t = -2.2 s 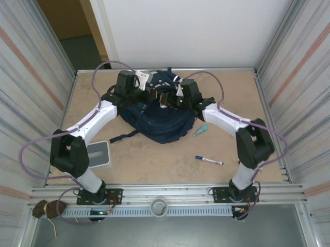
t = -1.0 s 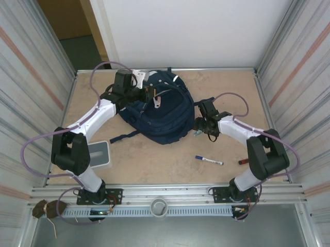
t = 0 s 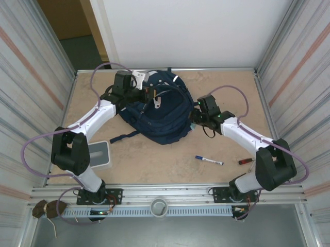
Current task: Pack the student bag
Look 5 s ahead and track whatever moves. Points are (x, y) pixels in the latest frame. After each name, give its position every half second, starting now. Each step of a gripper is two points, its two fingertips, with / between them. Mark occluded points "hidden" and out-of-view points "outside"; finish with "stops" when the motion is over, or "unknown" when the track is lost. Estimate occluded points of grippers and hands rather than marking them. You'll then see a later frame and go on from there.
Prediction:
teal correction tape: (193, 124) (163, 102) stops
white marker with blue cap: (209, 160) (209, 160) (209, 160) hidden (210, 158) (210, 152) (210, 149) (204, 141) (179, 112) (172, 107) (167, 103)
robot's right gripper: (192, 116)/(196, 117) (167, 97)/(174, 101) (190, 132)/(206, 136) (197, 160)/(215, 165) (199, 153)/(215, 161) (204, 148)/(215, 153) (205, 147)/(214, 151) (207, 145)/(208, 145) (174, 105)/(175, 106) (167, 103)/(173, 107) (181, 109)/(189, 112)

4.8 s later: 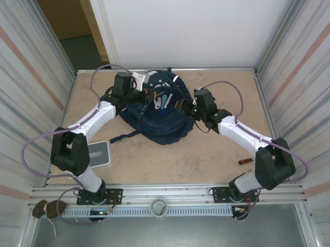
robot's left gripper: (155, 94)/(156, 94) (160, 107)/(164, 109) (126, 98)/(138, 107) (124, 103)/(132, 115) (138, 106)/(141, 118) (143, 107)/(143, 118) (151, 114)/(151, 121) (162, 120)/(161, 129) (163, 120)/(163, 125) (164, 119)/(164, 120) (165, 119)/(165, 119)
robot's right gripper: (178, 106)/(185, 109) (187, 108)/(195, 112) (169, 115)/(180, 116) (172, 112)/(175, 113) (190, 106)/(190, 106) (184, 104)/(187, 106) (182, 102)/(185, 104) (184, 100)/(189, 102) (190, 115)/(195, 116) (175, 129)/(181, 127) (169, 126)/(174, 125)

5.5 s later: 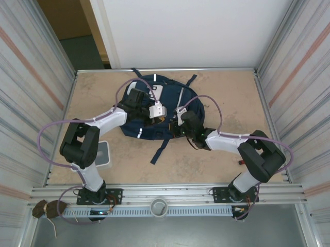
navy blue backpack: (161, 108) (161, 109) (160, 110) (158, 111) (152, 108) (151, 108) (151, 108) (151, 108) (150, 109) (148, 109) (149, 114)
robot's left gripper: (164, 118)/(164, 119) (162, 117)/(162, 118) (167, 114)/(167, 124) (167, 122)/(167, 123) (152, 114)/(152, 119) (162, 115)/(163, 129) (165, 120)/(165, 121) (165, 120)/(165, 121) (158, 120)/(158, 121) (149, 114)/(152, 124) (159, 118)/(161, 126)
robot's right gripper: (171, 124)/(171, 124) (185, 121)/(185, 121) (182, 124)/(182, 124) (178, 126)/(179, 126) (178, 118)/(178, 118) (174, 121)/(174, 121) (176, 120)/(176, 120) (171, 119)/(172, 119) (175, 118)/(175, 118) (174, 117)/(175, 117) (169, 122)/(169, 122)

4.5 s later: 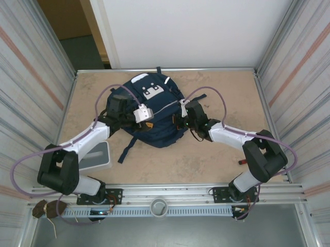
navy blue backpack: (148, 109) (149, 114) (150, 114) (152, 115) (157, 116) (173, 115) stops
robot's left gripper: (150, 114)/(152, 125) (159, 118)/(161, 126) (152, 119)/(153, 121) (152, 120)/(152, 122) (156, 122)/(156, 123) (164, 118)/(164, 127) (123, 93)/(138, 104) (90, 110)/(109, 110) (92, 114)/(110, 114) (93, 116)/(111, 116) (100, 116)/(117, 117)
robot's right gripper: (174, 117)/(175, 117) (169, 122)/(170, 122) (180, 113)/(180, 113) (180, 111)/(186, 111) (183, 106)/(188, 108) (202, 111)/(205, 113) (221, 95)/(238, 99) (235, 111)/(253, 117) (227, 113)/(245, 118) (225, 115)/(242, 119) (221, 114)/(238, 116)

